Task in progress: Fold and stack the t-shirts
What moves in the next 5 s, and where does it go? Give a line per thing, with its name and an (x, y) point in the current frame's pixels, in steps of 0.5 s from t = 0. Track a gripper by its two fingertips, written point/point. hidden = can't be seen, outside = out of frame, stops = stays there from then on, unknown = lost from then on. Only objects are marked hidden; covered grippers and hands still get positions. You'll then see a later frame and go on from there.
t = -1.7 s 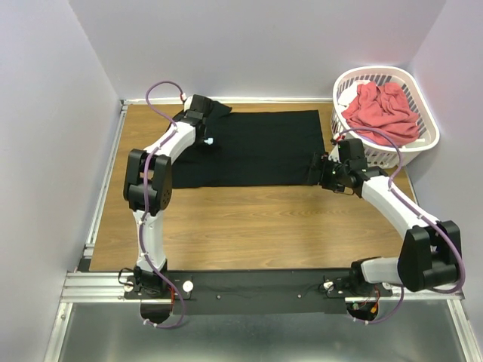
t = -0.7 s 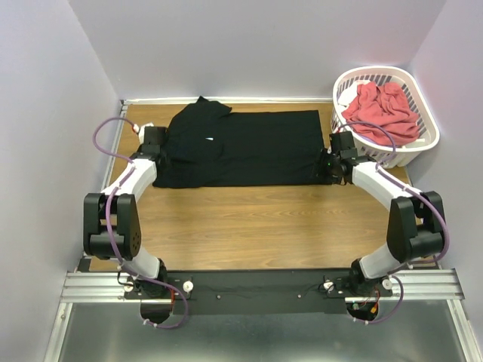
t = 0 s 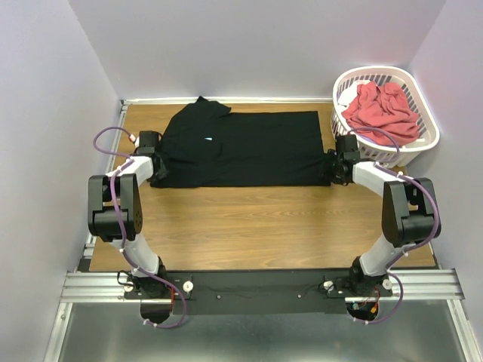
black t-shirt: (239, 148) (237, 149) (235, 149) (235, 149) (235, 149) (235, 149) (236, 152) (237, 157) (236, 165) (237, 167) (238, 171)
robot's left gripper: (157, 179)/(160, 178) (148, 181)/(160, 175) (135, 195)/(148, 184) (144, 192)/(153, 183) (145, 186)/(151, 180) (147, 184)/(149, 182) (147, 184)/(147, 183) (146, 192)/(146, 192) (142, 202)/(144, 199) (129, 187)/(138, 178) (161, 191)/(181, 177)
robot's right gripper: (320, 175)/(330, 179) (324, 177)/(335, 183) (318, 173)/(331, 181) (311, 179)/(322, 190) (314, 184)/(323, 195) (315, 180)/(322, 189) (321, 187)/(321, 187) (327, 194)/(327, 194) (329, 203)/(337, 211) (320, 182)/(332, 190) (306, 190)/(316, 198)

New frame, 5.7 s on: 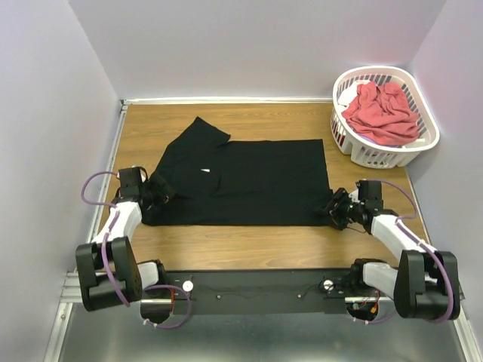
robot's left gripper: (161, 211)/(178, 193) (141, 178)/(162, 163) (159, 197)/(179, 184) (164, 203)/(183, 189) (166, 204)/(184, 190) (166, 203)/(185, 189) stops
robot's right gripper: (314, 210)/(322, 220) (275, 179)/(283, 181) (226, 165)/(230, 166) (215, 173)/(219, 173) (215, 174)/(217, 174) (219, 173)/(219, 173) (226, 174)/(226, 174) (214, 163)/(220, 161) (202, 165)/(206, 163) (198, 165)/(203, 163) (197, 168)/(198, 168)

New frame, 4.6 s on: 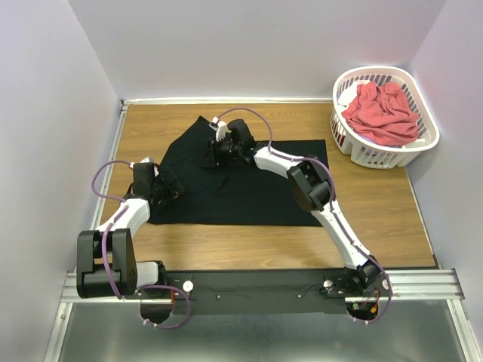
robot's left gripper: (168, 202)/(187, 188) (169, 202)/(187, 188) (169, 202)/(188, 188) (170, 202)/(188, 188) (168, 205)/(187, 190) (162, 204)/(182, 189) (160, 203)/(179, 189) (155, 204)/(174, 189) (141, 189)/(163, 175) (140, 173)/(165, 162) (140, 173)/(165, 162)
robot's right gripper: (198, 165)/(202, 163) (197, 168)/(198, 168) (201, 165)/(201, 165) (203, 162)/(203, 162) (206, 164)/(211, 162) (240, 178)/(247, 175) (305, 204)/(314, 206) (320, 204)/(330, 209) (312, 200)/(323, 203) (226, 203)/(232, 199) (215, 219)/(221, 214)

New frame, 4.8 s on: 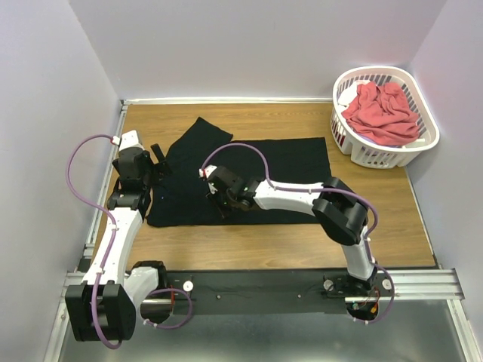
black t-shirt: (241, 179) (234, 192) (232, 208) (232, 215) (232, 215) (232, 215) (232, 215) (235, 213) (235, 213) (235, 213) (235, 207)
robot's left gripper: (140, 173)/(165, 162) (139, 172)/(164, 161) (138, 171)/(163, 160) (143, 184)/(165, 173) (138, 192)/(158, 180) (139, 191)/(160, 180) (140, 191)/(160, 180) (145, 187)/(162, 180) (150, 181)/(163, 177) (153, 184)/(162, 180) (159, 181)/(159, 181)
robot's right gripper: (216, 214)/(222, 209) (210, 233)/(216, 227) (210, 261)/(218, 254) (257, 174)/(269, 169) (300, 163)/(312, 162) (304, 159)/(315, 159) (307, 158)/(308, 158) (312, 157)/(312, 157) stops

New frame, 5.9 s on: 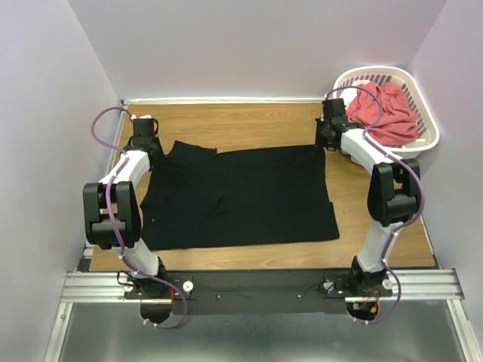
black t-shirt: (237, 198) (237, 202) (236, 206) (235, 210) (235, 212) stops
robot's left gripper: (157, 160)/(157, 160) (156, 168)/(156, 168) (154, 184)/(154, 184) (151, 182)/(151, 182) (151, 188)/(151, 188) (154, 198)/(154, 198) (157, 200)/(157, 200) (158, 199)/(158, 199) (151, 199)/(162, 188) (143, 184)/(160, 171) (159, 176)/(175, 169)
robot's right gripper: (320, 143)/(320, 143) (325, 157)/(325, 157) (329, 167)/(329, 167) (332, 172)/(332, 172) (331, 181)/(331, 181) (331, 185)/(331, 185) (329, 186)/(331, 186) (329, 177)/(329, 177) (315, 180)/(327, 183) (276, 176)/(287, 176) (234, 174)/(244, 174)

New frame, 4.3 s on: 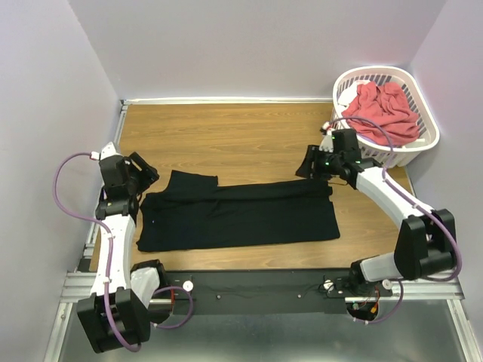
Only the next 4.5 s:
robot's left gripper: (139, 182)/(155, 169) (157, 181)/(173, 172) (163, 176)/(177, 170) (166, 175)/(178, 171) (173, 173)/(174, 172) (175, 172)/(175, 172) (169, 169)/(169, 169) (168, 188)/(168, 188) (165, 203)/(172, 198) (169, 196)/(177, 190)
robot's right gripper: (295, 173)/(307, 174) (243, 174)/(254, 174) (216, 174)/(225, 175) (210, 177)/(215, 178) (213, 179)/(213, 179) (213, 179)/(213, 179) (214, 181)/(214, 181) (212, 222)/(212, 222) (220, 242)/(226, 238) (268, 195)/(279, 194)

